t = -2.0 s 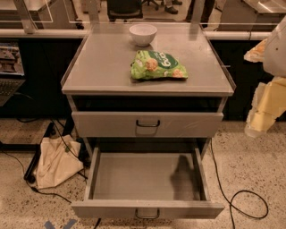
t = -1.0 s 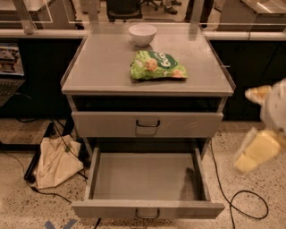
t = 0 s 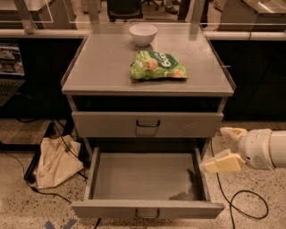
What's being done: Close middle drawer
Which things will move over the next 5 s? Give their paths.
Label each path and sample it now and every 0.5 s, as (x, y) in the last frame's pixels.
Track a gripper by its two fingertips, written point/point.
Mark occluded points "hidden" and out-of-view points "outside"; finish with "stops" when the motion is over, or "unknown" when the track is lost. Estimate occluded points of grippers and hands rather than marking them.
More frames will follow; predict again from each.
robot gripper: (221, 130)/(202, 167) (211, 141)/(204, 155) (207, 146)/(207, 149) (205, 162)/(204, 165) (203, 190)/(202, 193) (204, 200)/(202, 203) (203, 210)/(202, 212) (203, 210)/(201, 212) (202, 215)/(200, 217) (200, 218)/(198, 220) (196, 215)/(194, 217)

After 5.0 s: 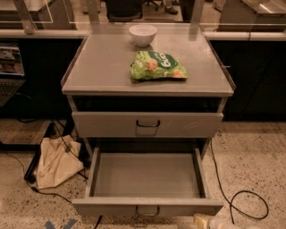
grey drawer with black handle: (147, 180) (147, 171) (147, 164) (147, 158) (147, 153) (147, 146) (147, 143) stops
robot gripper: (196, 215)/(194, 217) (191, 206)/(189, 209) (183, 194)/(182, 196) (177, 185)/(176, 188) (171, 178)/(170, 180) (166, 169)/(165, 171) (165, 161)/(164, 164) (166, 160)/(165, 162) (166, 163)/(165, 165) (167, 173)/(166, 175) (168, 171)/(167, 174)

